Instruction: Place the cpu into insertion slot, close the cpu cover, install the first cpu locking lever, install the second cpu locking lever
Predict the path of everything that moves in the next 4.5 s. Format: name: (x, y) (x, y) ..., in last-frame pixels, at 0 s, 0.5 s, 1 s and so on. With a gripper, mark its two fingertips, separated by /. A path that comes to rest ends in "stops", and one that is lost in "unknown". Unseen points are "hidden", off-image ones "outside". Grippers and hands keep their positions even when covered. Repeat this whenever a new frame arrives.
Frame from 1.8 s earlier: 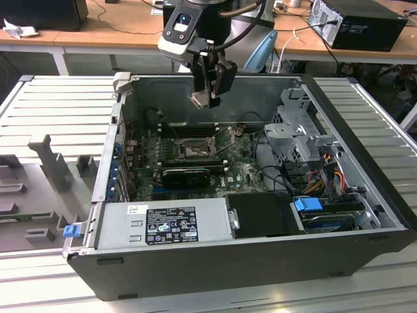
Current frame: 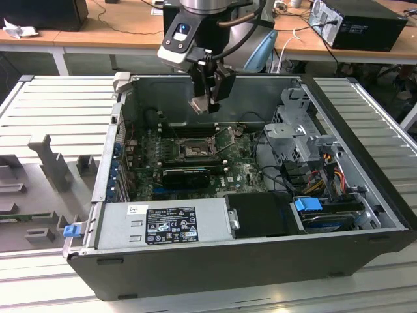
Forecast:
silver CPU chip: (203, 104) (203, 104) (203, 105) (203, 107) (203, 109) (203, 110) stops
gripper: (212, 112)/(200, 100) (212, 113)/(201, 100) (211, 114)/(201, 101) (211, 115)/(201, 102) (211, 117)/(202, 104) (210, 119)/(202, 105) (210, 120)/(202, 106) (210, 120)/(203, 107) stops

